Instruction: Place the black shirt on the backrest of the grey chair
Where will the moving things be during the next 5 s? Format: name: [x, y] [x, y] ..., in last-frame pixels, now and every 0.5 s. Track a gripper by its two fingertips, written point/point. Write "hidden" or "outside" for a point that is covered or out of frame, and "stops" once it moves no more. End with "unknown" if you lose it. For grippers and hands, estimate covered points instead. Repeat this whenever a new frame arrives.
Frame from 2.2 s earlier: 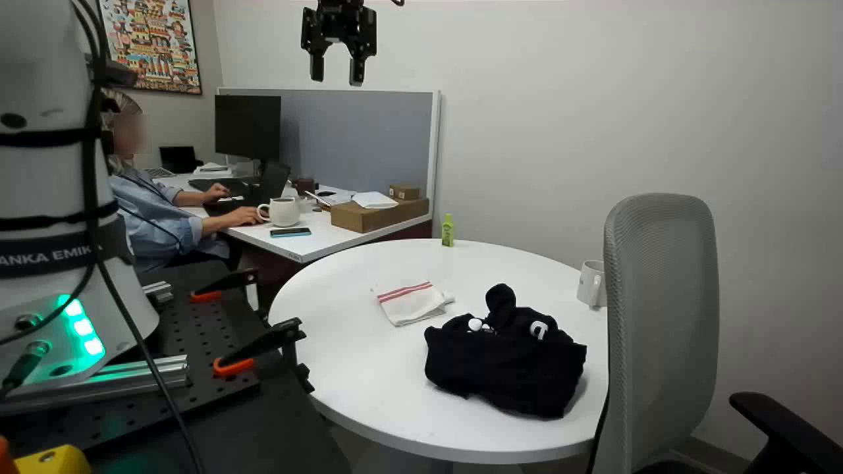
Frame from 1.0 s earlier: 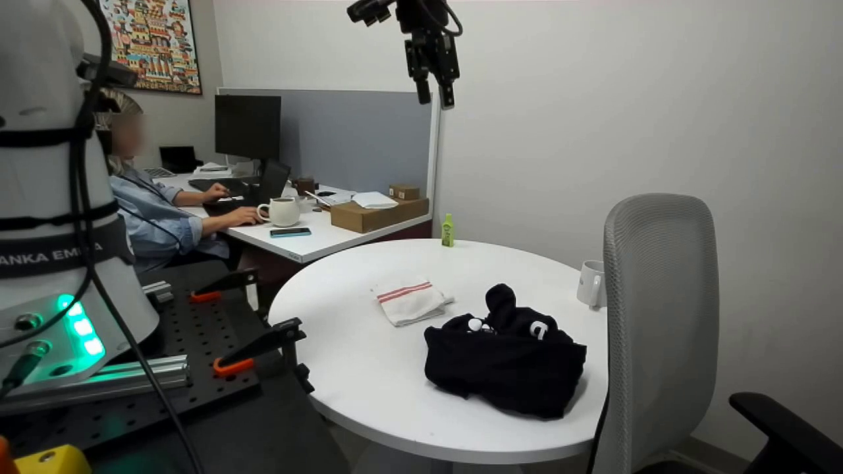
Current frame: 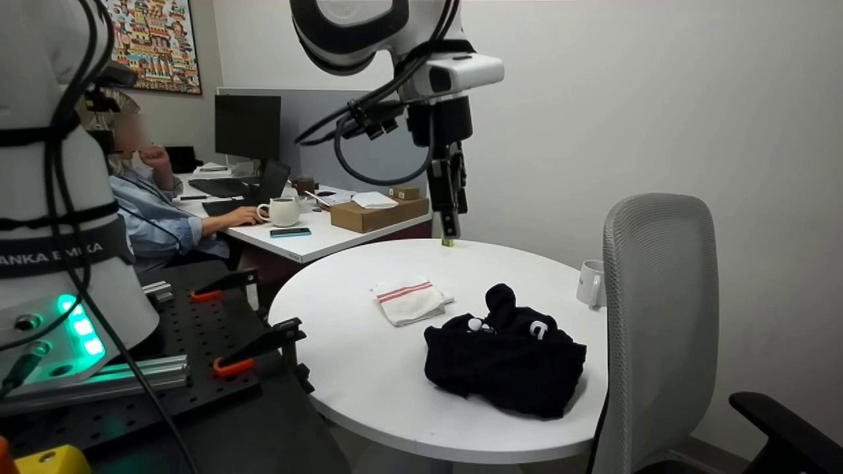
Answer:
black shirt: [506, 355] [506, 355] [506, 355] [506, 355] [506, 355] [506, 355] [506, 355] [508, 354] [511, 343] [512, 291] [511, 221]
gripper: [456, 237]/[462, 214] [481, 249]/[478, 230] [495, 274]/[491, 256] [476, 298]/[477, 277] [472, 322]/[475, 299] [481, 338]/[481, 314] [491, 351]/[489, 332] [493, 341]/[493, 337] [501, 321]/[501, 320] [522, 238]/[521, 237] [531, 121]/[530, 120]

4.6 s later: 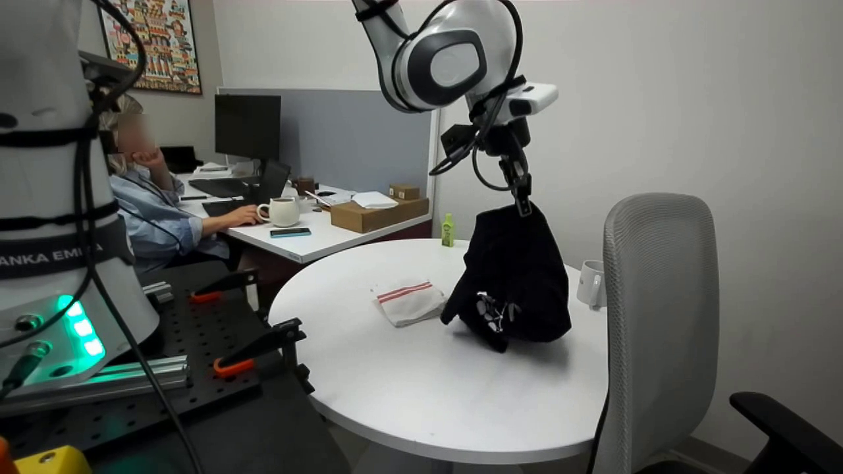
black shirt: [512, 280] [511, 209] [508, 183] [531, 160] [549, 148] [587, 155] [675, 143] [667, 256] [643, 302] stops
gripper: [526, 214]/[525, 213] [529, 100]/[528, 99] [520, 35]/[519, 35] outside outside outside outside outside outside outside [608, 20]/[572, 16]

